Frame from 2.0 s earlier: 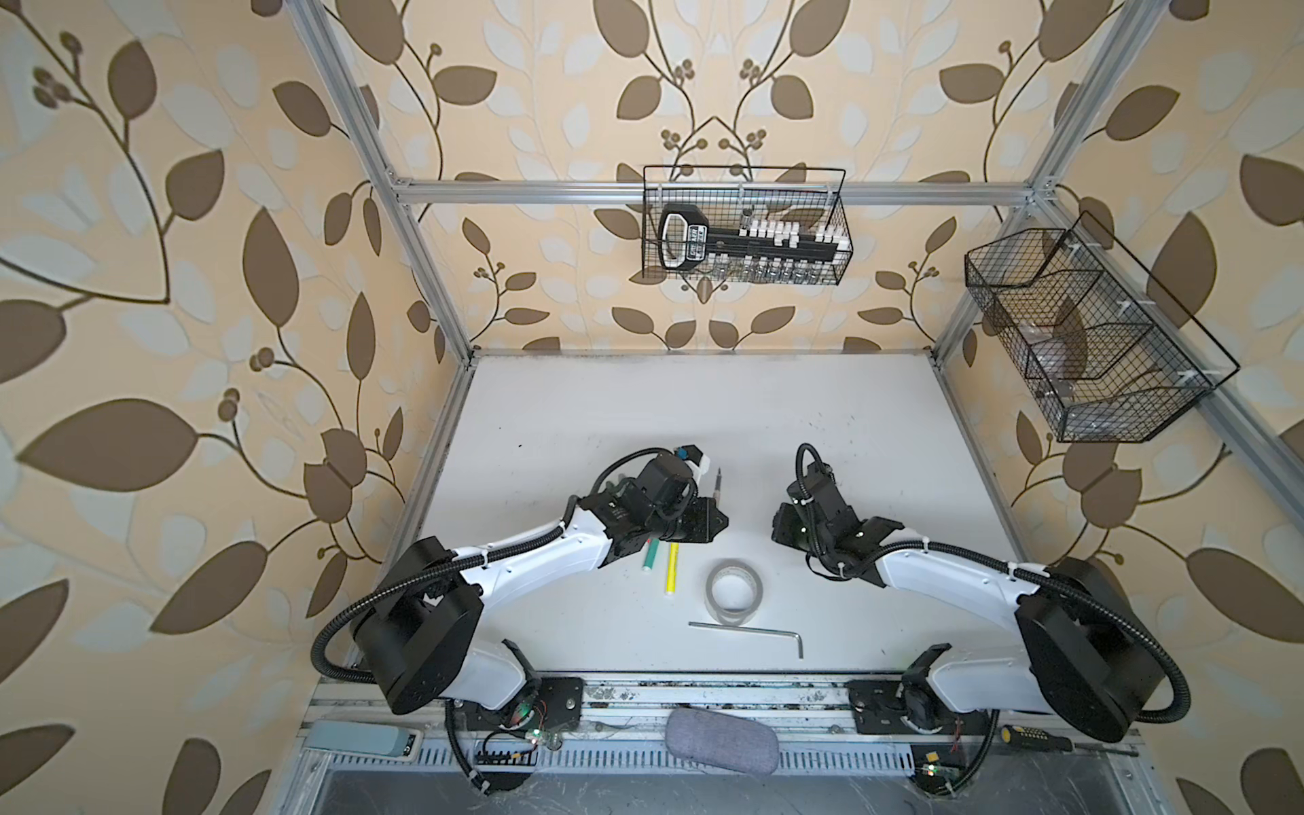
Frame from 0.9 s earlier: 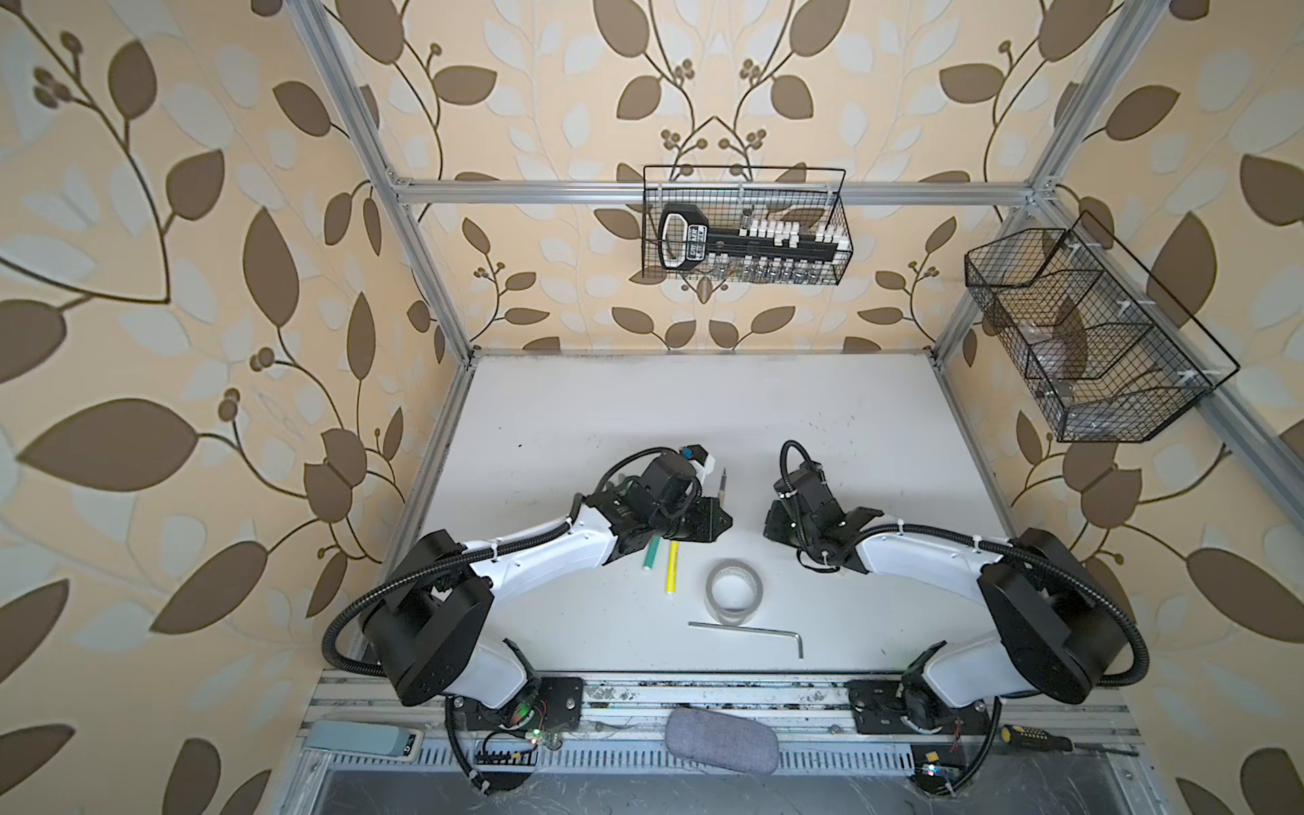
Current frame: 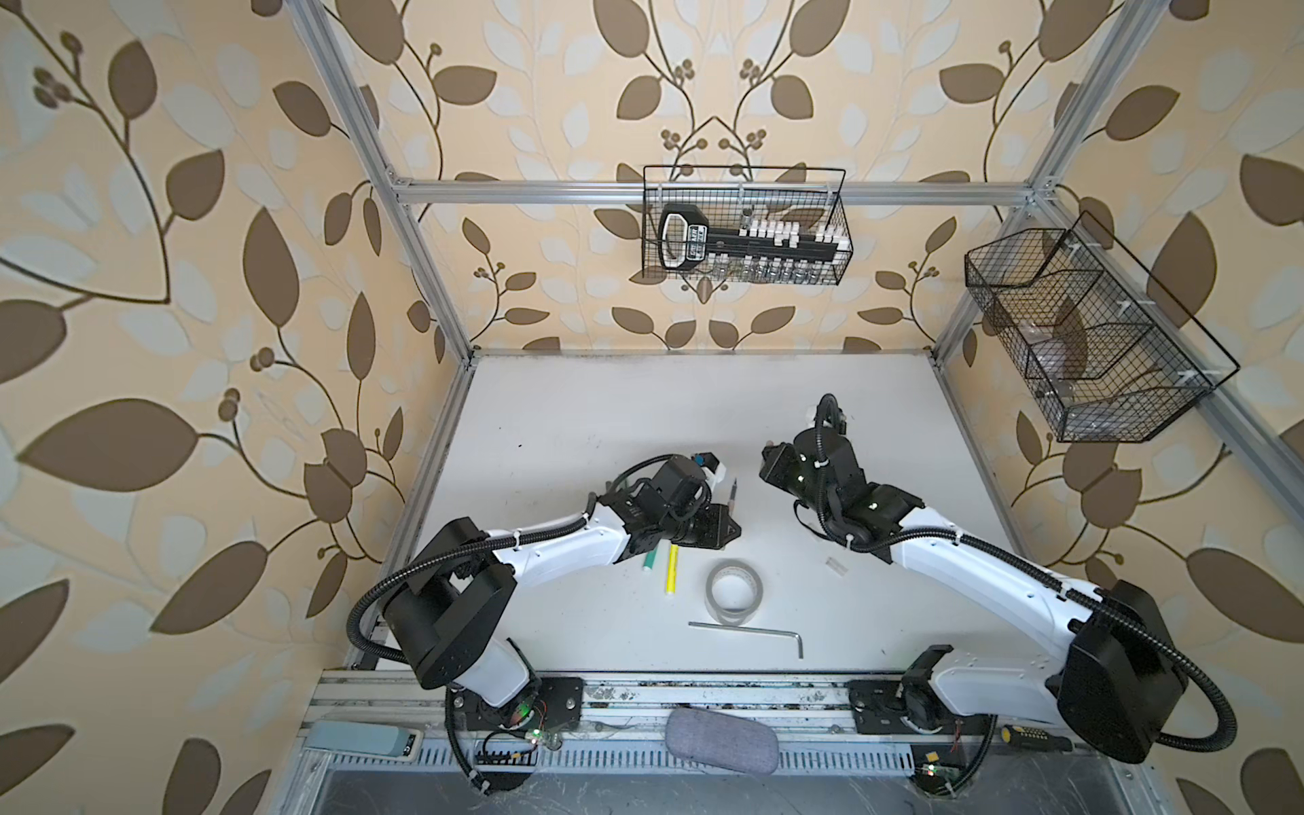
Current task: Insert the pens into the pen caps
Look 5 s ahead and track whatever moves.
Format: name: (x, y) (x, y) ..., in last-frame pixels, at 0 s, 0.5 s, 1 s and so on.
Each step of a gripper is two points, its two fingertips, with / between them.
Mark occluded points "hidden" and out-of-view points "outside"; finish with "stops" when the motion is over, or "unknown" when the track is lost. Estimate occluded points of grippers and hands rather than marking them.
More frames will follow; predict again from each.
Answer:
tan pen cap: (768, 450) (752, 450) (744, 454) (744, 452) (744, 454) (744, 456) (740, 462) (736, 477) (733, 483) stops
right gripper: (764, 458)/(768, 450) (748, 454)/(754, 446) (740, 454)/(746, 446) (740, 451)/(746, 443) (740, 451)/(746, 443) (740, 454)/(746, 446) (736, 460)/(742, 452) (732, 471)/(738, 463) (728, 478)/(735, 470) stops

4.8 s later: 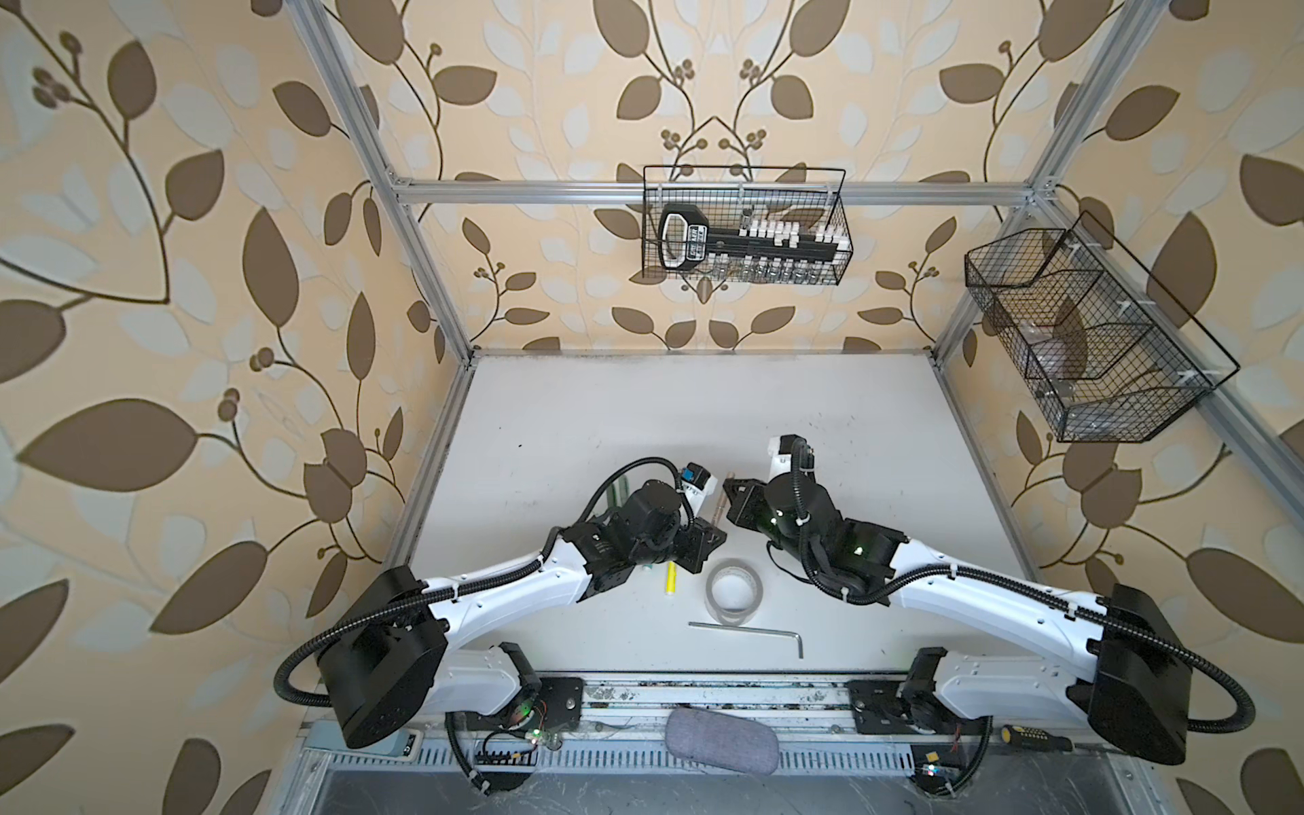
tan pen: (711, 526) (714, 504) (717, 501) (717, 501) (717, 501) (717, 502) (715, 508) (714, 510) (689, 471) hidden hidden
tan pen cap: (727, 491) (724, 471) (727, 470) (727, 471) (727, 471) (726, 471) (725, 476) (727, 477) (693, 439) hidden hidden
left gripper: (725, 538)/(707, 530) (727, 521)/(707, 514) (731, 519)/(709, 511) (731, 519)/(710, 511) (731, 518)/(711, 511) (731, 519)/(711, 513) (731, 524)/(710, 518) (733, 525)/(710, 519) (705, 487)/(684, 485) (651, 480)/(630, 481) (603, 501)/(583, 503)
right gripper: (723, 487)/(731, 481) (732, 480)/(747, 476) (737, 464)/(753, 460) (736, 457)/(752, 455) (733, 452)/(750, 452) (722, 450)/(736, 446) (716, 453)/(727, 447) (721, 456)/(733, 451) (731, 463)/(746, 463) (780, 475)/(791, 468) (840, 483)/(844, 463)

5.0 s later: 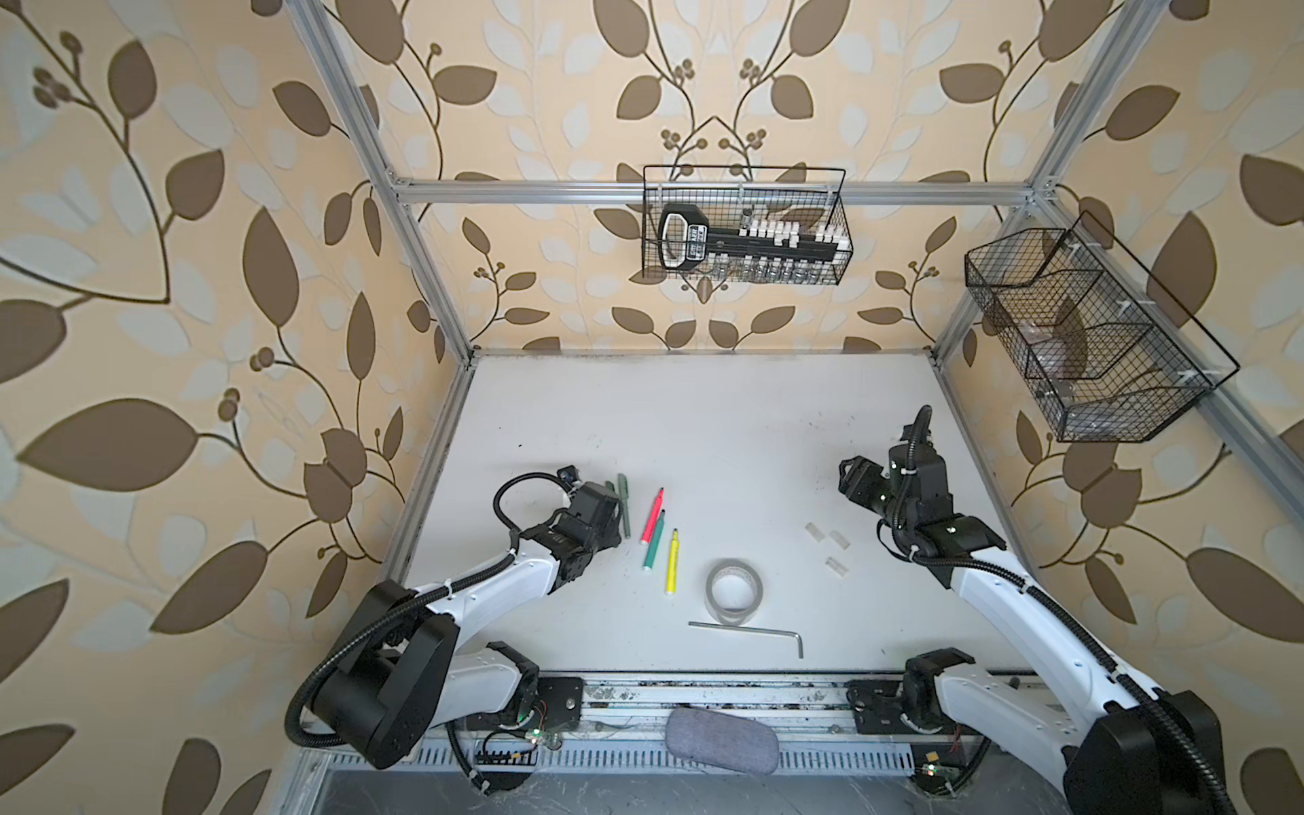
pink highlighter: (652, 513) (652, 513) (652, 513) (652, 513) hidden hidden hidden (656, 452) (685, 472) (724, 498) (731, 505)
left gripper: (603, 501)/(583, 503) (601, 503)/(583, 503) (605, 503)/(579, 503) (601, 495)/(573, 495) (631, 502)/(603, 501) (660, 508)/(634, 506) (665, 505)/(648, 504) (666, 475)/(650, 474) (693, 485)/(676, 482) (728, 510)/(712, 503) (737, 515)/(721, 509)
right gripper: (840, 483)/(844, 463) (840, 483)/(844, 463) (840, 483)/(844, 463) (841, 483)/(846, 463) (840, 484)/(844, 463) (838, 485)/(842, 464) (831, 480)/(837, 463) (799, 457)/(813, 455) (763, 465)/(782, 462) (727, 485)/(748, 476) (719, 486)/(742, 479)

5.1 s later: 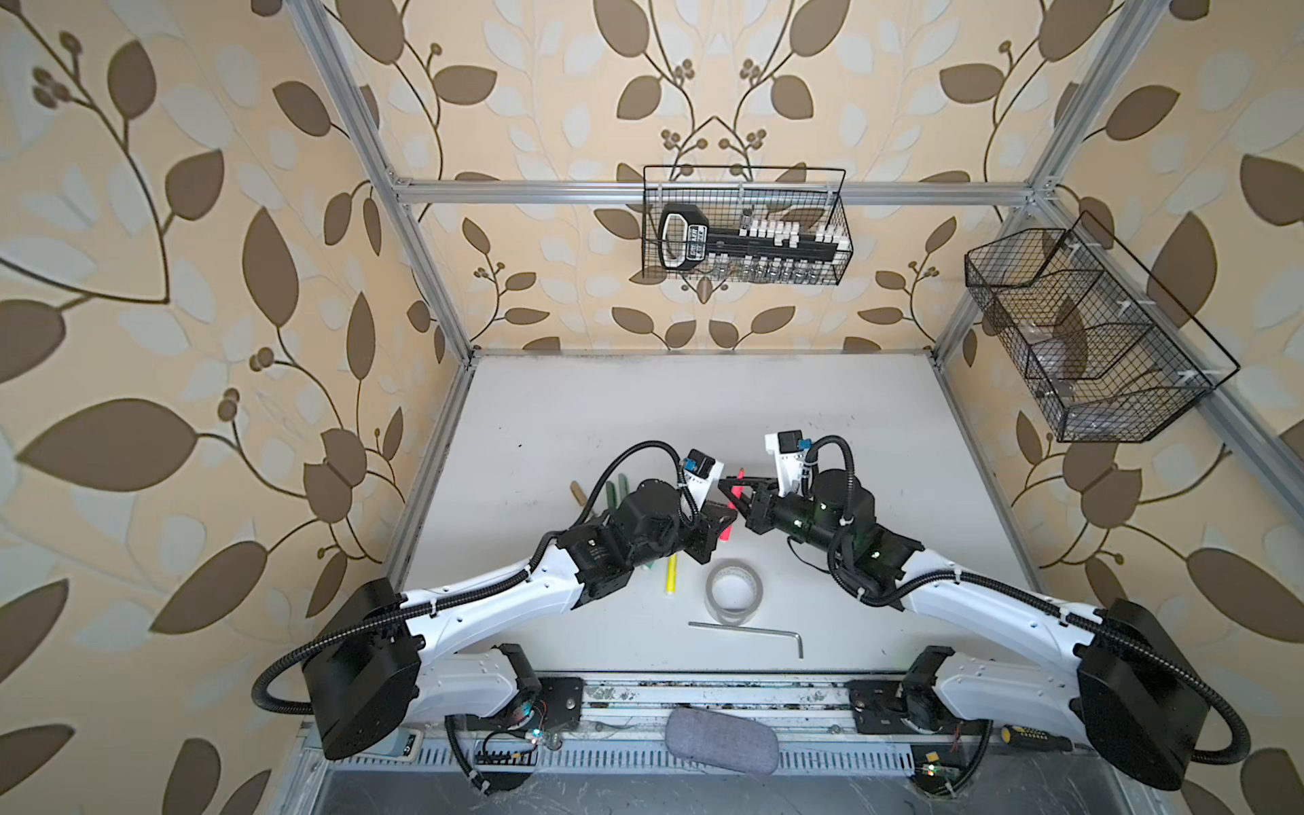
pink highlighter: (731, 505) (729, 503) (714, 493) (673, 480) stops
left gripper: (738, 515)/(721, 509) (739, 519)/(719, 511) (725, 510)/(706, 504) (687, 488)/(667, 490) stops
right gripper: (719, 485)/(742, 479) (721, 489)/(737, 481) (734, 482)/(752, 476) (801, 483)/(816, 472) (798, 535)/(802, 509) (789, 542)/(793, 514) (780, 546)/(784, 518) (770, 542)/(774, 515) (769, 524)/(772, 500) (787, 509)/(791, 485) (790, 524)/(793, 498)

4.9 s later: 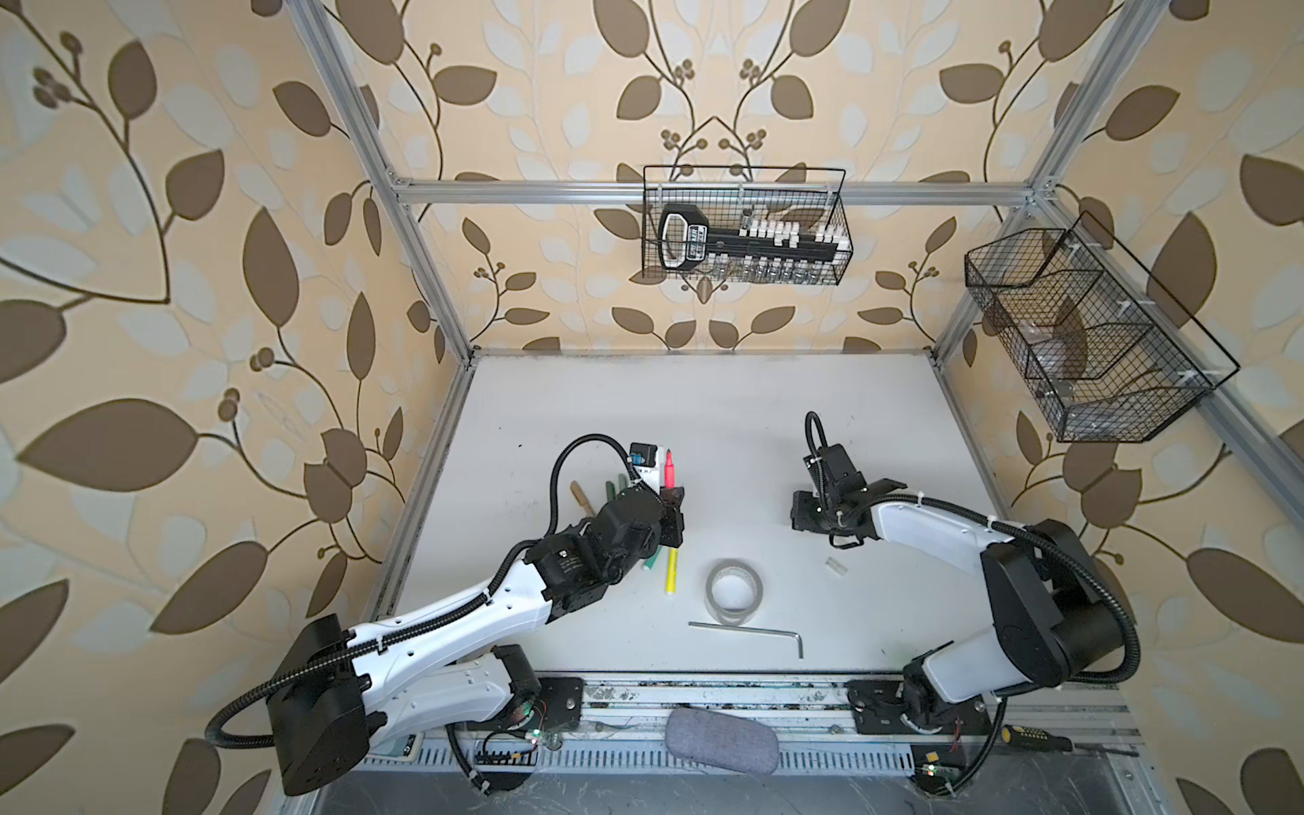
pink highlighter: (668, 483) (668, 483) (668, 483) (669, 484) (678, 488) (705, 496) (729, 502) (739, 503) stops
clear pen cap: hidden hidden hidden hidden hidden (776, 475) (766, 450) (749, 451) stops
left gripper: (683, 489)/(662, 491) (683, 489)/(662, 491) (683, 489)/(662, 491) (683, 491)/(663, 492) (694, 499)/(674, 497) (722, 509)/(701, 506) (745, 518)/(725, 511) (754, 520)/(735, 513) stops
right gripper: (793, 524)/(797, 497) (782, 526)/(784, 501) (781, 523)/(783, 506) (782, 522)/(784, 511) (791, 517)/(793, 507) (777, 482)/(782, 474) (762, 449)/(769, 441) (744, 448)/(750, 439) stops

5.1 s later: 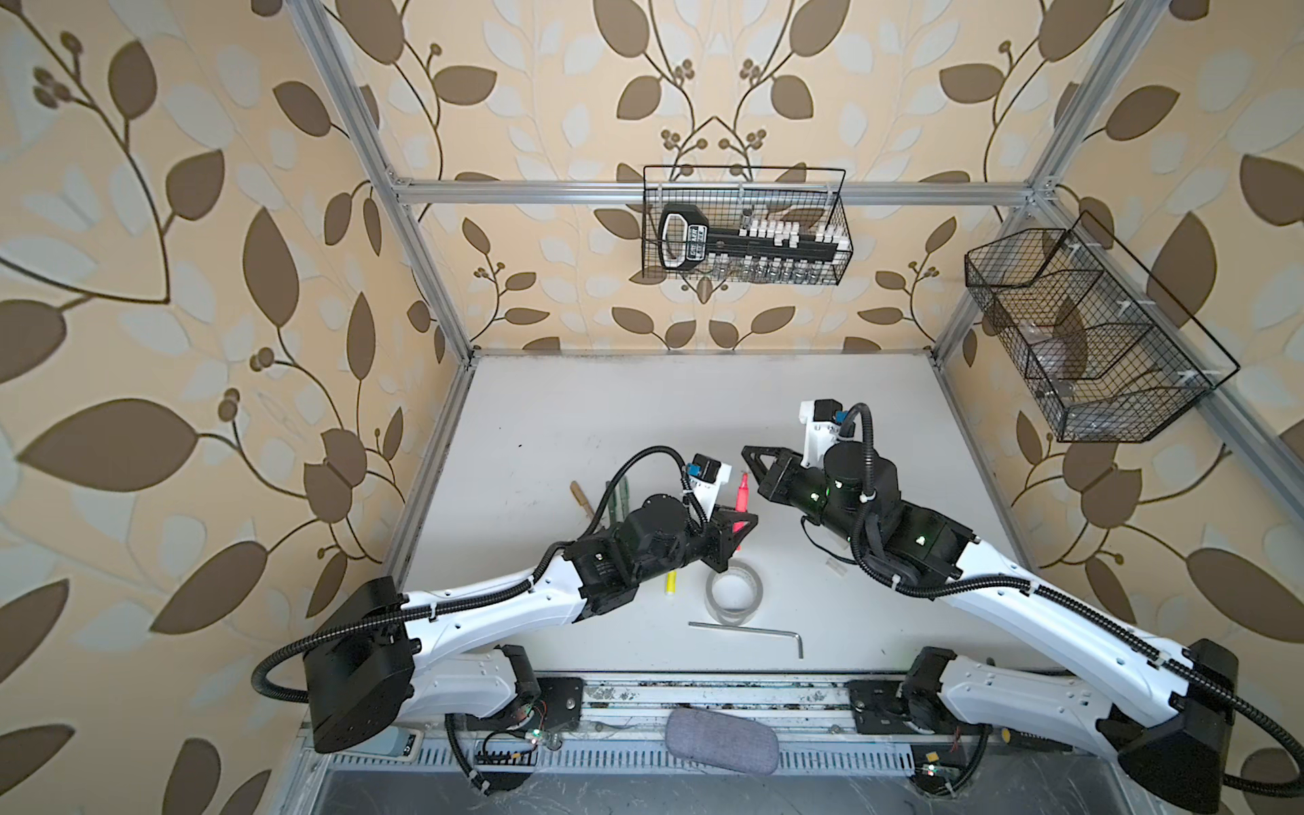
pink highlighter: (742, 503) (739, 514) (736, 526) (736, 513) (736, 515) (736, 515) (736, 515) (735, 517) (731, 525) stops
clear pen cap: (746, 460) (744, 478) (742, 495) (738, 485) (739, 489) (740, 489) (740, 489) (739, 490) (738, 497) stops
left gripper: (756, 520)/(738, 513) (754, 531)/(734, 524) (752, 542)/(731, 534) (752, 528)/(731, 520) (752, 530)/(731, 521) (752, 530)/(731, 522) (752, 530)/(731, 522) (751, 531)/(731, 523) (747, 537)/(727, 529) stops
right gripper: (742, 454)/(748, 446) (740, 473)/(746, 466) (738, 491)/(744, 485) (742, 499)/(764, 495) (736, 471)/(756, 466) (728, 461)/(748, 459) (726, 457)/(746, 455) (718, 456)/(737, 454) (720, 467)/(735, 461) stops

